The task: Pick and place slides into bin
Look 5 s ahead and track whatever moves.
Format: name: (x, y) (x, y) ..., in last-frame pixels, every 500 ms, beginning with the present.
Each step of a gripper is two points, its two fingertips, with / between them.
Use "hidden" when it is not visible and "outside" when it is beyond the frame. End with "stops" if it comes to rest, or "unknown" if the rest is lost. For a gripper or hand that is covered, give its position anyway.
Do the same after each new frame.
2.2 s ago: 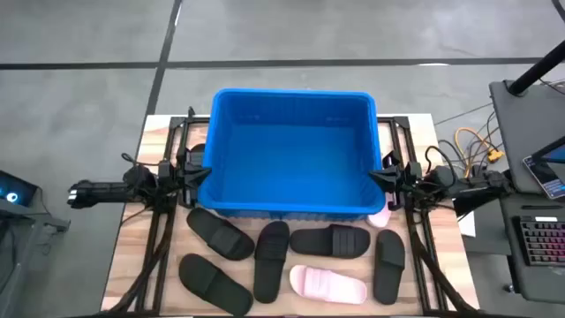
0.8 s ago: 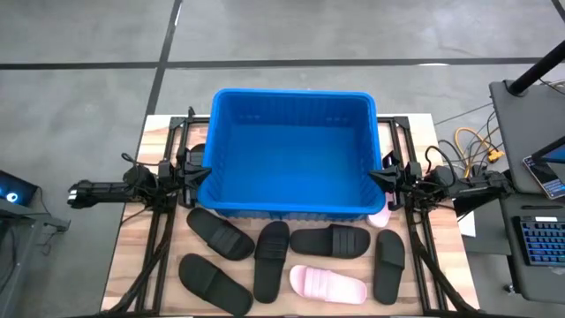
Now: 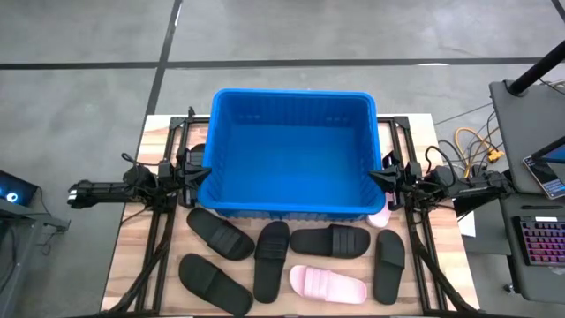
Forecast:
robot's left gripper: (215, 173)/(215, 173) (215, 173)/(215, 173) (214, 172)/(214, 172) (184, 159)/(183, 160) (192, 142)/(185, 155) (204, 130)/(200, 144) (212, 127)/(210, 140) (223, 129)/(224, 141) (217, 127)/(217, 138) stops
robot's right gripper: (368, 173)/(368, 172) (369, 172)/(369, 172) (392, 159)/(392, 159) (403, 143)/(402, 140) (387, 148)/(383, 137) (382, 187)/(373, 180) (378, 217)/(374, 212) (378, 234)/(380, 230) (358, 250)/(366, 248) (338, 276)/(349, 275) (323, 278)/(334, 277)

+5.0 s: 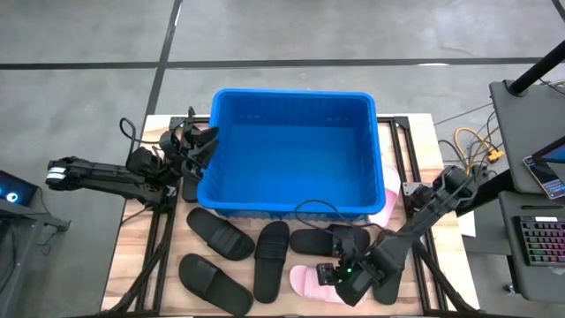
pink slide: (328, 284) (328, 284) (327, 284) (325, 282) (322, 271) (320, 261) (331, 202) (329, 172) (326, 168) (324, 168) (322, 165)
robot's left gripper: (218, 128)/(218, 140) (219, 128)/(219, 140) (219, 128)/(219, 140) (219, 128)/(219, 140) (219, 128)/(219, 140) (219, 129)/(219, 141) (227, 141)/(224, 155) (256, 148)/(252, 165) (281, 150)/(279, 167) (290, 144)/(290, 161) (291, 151)/(290, 155)
robot's right gripper: (323, 278)/(334, 277) (316, 281)/(326, 281) (309, 285)/(319, 285) (312, 285)/(315, 285) (313, 285)/(313, 285) (306, 257)/(306, 257) (318, 200)/(318, 200) (316, 167)/(316, 167) (313, 167)/(313, 167) (309, 170)/(310, 170) (307, 173)/(307, 173)

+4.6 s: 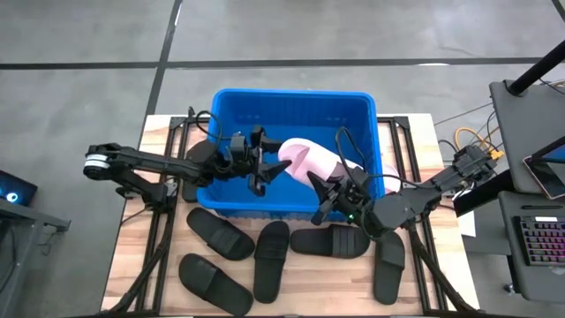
pink slide: (324, 168) (322, 165) (316, 159) (308, 154) (308, 160) (307, 160) (306, 162) (304, 164) (303, 165) (305, 163) (320, 136)
robot's left gripper: (290, 143)/(290, 160) (290, 151)/(290, 152) (278, 135)/(278, 136) (277, 131)/(277, 132) (280, 136)/(280, 136) (281, 137)/(281, 137) (281, 138)/(282, 138) (282, 141)/(282, 141) (282, 140)/(282, 140) (279, 129)/(279, 132) (268, 104)/(268, 113)
robot's right gripper: (309, 171)/(309, 171) (307, 172)/(308, 172) (316, 164)/(319, 161) (326, 163)/(335, 149) (328, 168)/(339, 153) (320, 171)/(325, 160) (313, 165)/(315, 156) (303, 162)/(304, 153) (297, 159)/(297, 152) (302, 148)/(302, 148) (327, 115)/(327, 115)

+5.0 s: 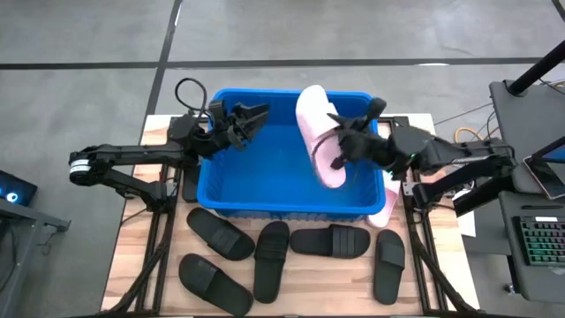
pink slide: (320, 136) (325, 126) (331, 138) (336, 140) (340, 142) (342, 145) (341, 149) stops
robot's left gripper: (268, 104)/(268, 113) (251, 96)/(256, 111) (248, 101)/(254, 117) (242, 99)/(249, 116) (242, 99)/(249, 116) (243, 99)/(250, 115) stops
robot's right gripper: (327, 115)/(327, 115) (332, 100)/(332, 100) (337, 117)/(337, 117) (335, 128)/(335, 128) (339, 122)/(339, 122) (342, 127)/(342, 127) (340, 133)/(340, 133) (344, 133)/(344, 132) (346, 135)/(346, 130) (346, 136)/(348, 126) (347, 140)/(350, 125)

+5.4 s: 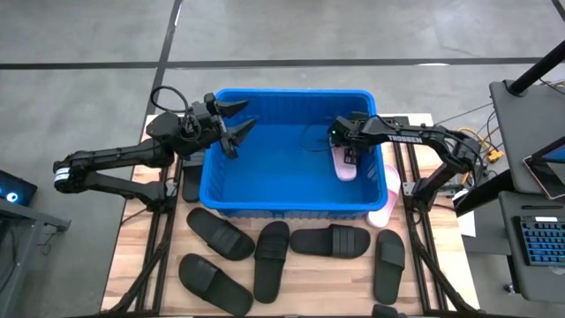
robot's left gripper: (248, 102)/(255, 119) (248, 103)/(255, 119) (249, 104)/(256, 120) (251, 106)/(258, 122) (257, 109)/(264, 124) (267, 114)/(274, 128) (264, 108)/(271, 122) (262, 105)/(270, 119) stops
robot's right gripper: (350, 145)/(353, 130) (337, 125)/(345, 112) (342, 105)/(350, 94) (377, 118)/(384, 111) (388, 160)/(387, 152) (405, 172)/(407, 163) (401, 164)/(403, 154) (380, 149)/(381, 137) (367, 147)/(366, 133) (370, 175)/(367, 160) (389, 193)/(388, 178)

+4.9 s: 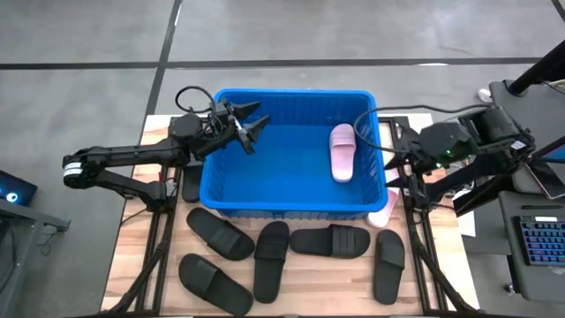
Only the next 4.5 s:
robot's right gripper: (386, 187)/(385, 172) (389, 215)/(389, 201) (393, 234)/(395, 219) (386, 243)/(389, 229) (382, 241)/(386, 228) (380, 239)/(383, 226) (376, 235)/(380, 222) (375, 234)/(378, 222) (373, 232)/(376, 222) (376, 229)/(376, 228)

